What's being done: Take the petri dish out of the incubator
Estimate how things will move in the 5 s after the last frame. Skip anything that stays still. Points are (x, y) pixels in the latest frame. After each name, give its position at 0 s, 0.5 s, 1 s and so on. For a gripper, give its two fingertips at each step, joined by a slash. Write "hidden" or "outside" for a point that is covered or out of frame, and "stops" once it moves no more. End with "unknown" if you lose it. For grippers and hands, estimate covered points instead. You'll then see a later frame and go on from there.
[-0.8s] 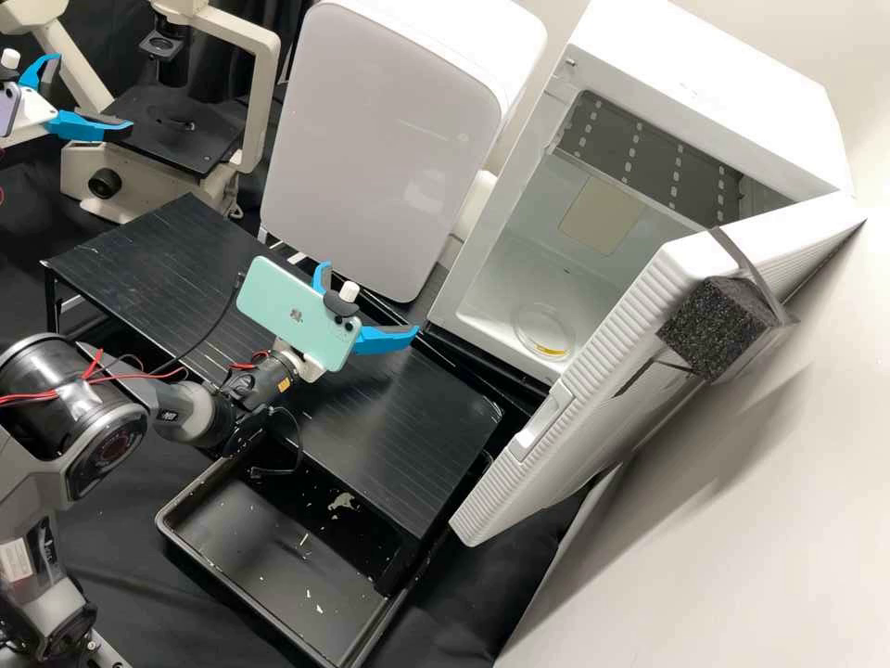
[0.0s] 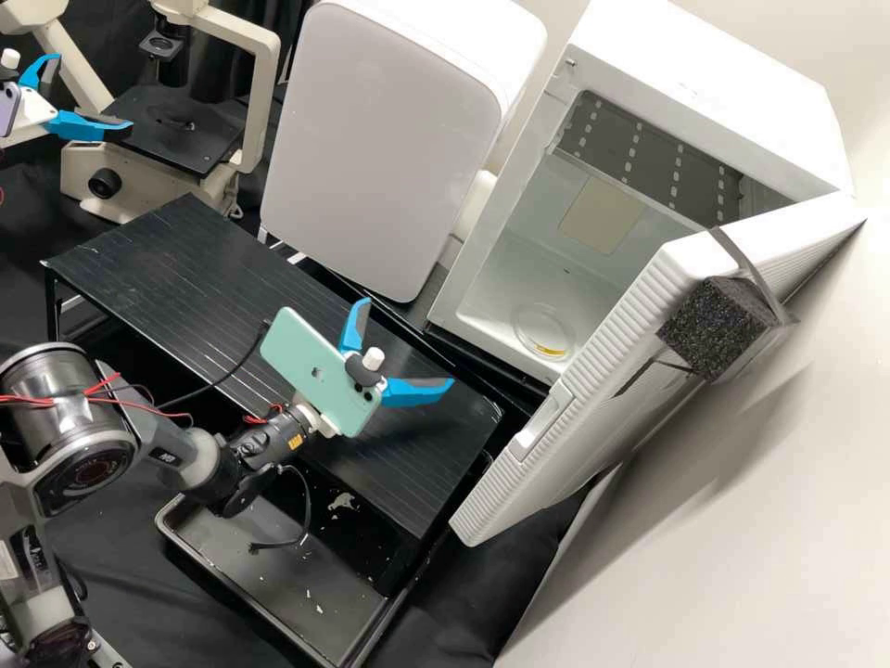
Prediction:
clear petri dish: (544, 331) (544, 331) (544, 331) (544, 331) (544, 331) (544, 331) (544, 331) (544, 331) (544, 331) (523, 348) (472, 350)
robot's right gripper: (452, 390)/(368, 303) (528, 416)/(453, 321) (570, 405)/(496, 313) (565, 382)/(489, 298) (576, 384)/(503, 300) (565, 356)/(519, 306) (566, 354)/(520, 306) (566, 358)/(519, 310) (568, 362)/(521, 314) (555, 381)/(508, 327) (504, 376)/(452, 320)

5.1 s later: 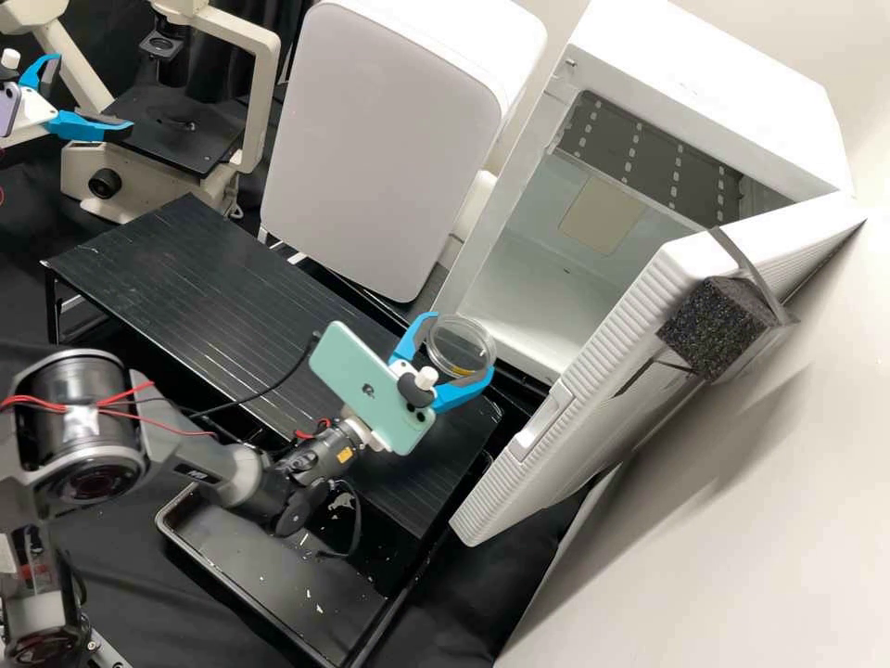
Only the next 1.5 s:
clear petri dish: (460, 347) (331, 316) (304, 323) (277, 330)
robot's right gripper: (482, 373)/(428, 319) (359, 335)/(291, 293) (310, 337)/(239, 310) (335, 349)/(218, 304)

